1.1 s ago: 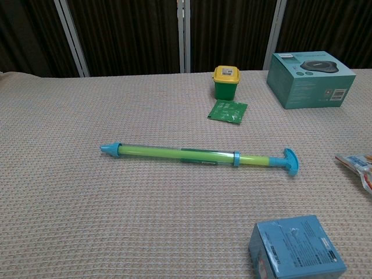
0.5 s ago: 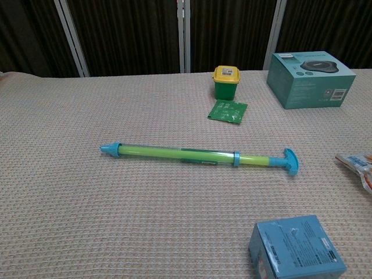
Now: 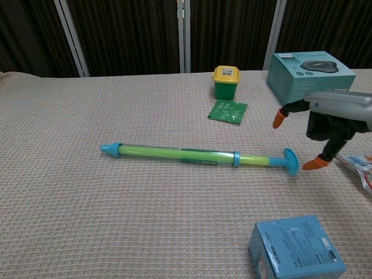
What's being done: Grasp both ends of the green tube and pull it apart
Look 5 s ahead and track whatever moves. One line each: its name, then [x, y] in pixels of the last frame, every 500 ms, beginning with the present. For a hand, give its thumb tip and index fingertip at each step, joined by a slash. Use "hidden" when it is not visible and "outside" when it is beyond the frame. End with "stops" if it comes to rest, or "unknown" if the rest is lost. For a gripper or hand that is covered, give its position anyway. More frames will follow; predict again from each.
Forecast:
green tube water pump toy: [201, 156] [201, 156] [201, 156] [197, 161] [194, 167] [199, 166] [201, 164] [201, 159] [200, 148] [200, 133] [200, 127]
left robot hand: outside outside outside outside outside [96, 170]/[115, 137] [131, 180]/[143, 155] [130, 176]/[138, 158] [123, 166]/[127, 152] [90, 156]/[93, 144] [67, 155]/[70, 144]
right robot hand: [303, 167]/[275, 127] [265, 167]/[255, 149] [273, 165]/[267, 152] [276, 166]/[271, 156] [277, 164]/[274, 155] [281, 161]/[277, 154] [283, 160]/[279, 152] [285, 154]/[283, 146] [290, 143]/[287, 134] [316, 123]/[314, 113] [338, 112]/[336, 102]

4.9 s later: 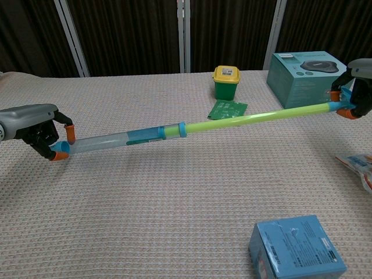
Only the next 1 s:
green tube water pump toy: [201, 127] [199, 127] [195, 141]
left robot hand: [68, 155]/[71, 144] [62, 155]/[66, 144] [20, 141]/[34, 88]
right robot hand: [337, 112]/[335, 102] [340, 112]/[337, 103] [363, 100]/[353, 63]

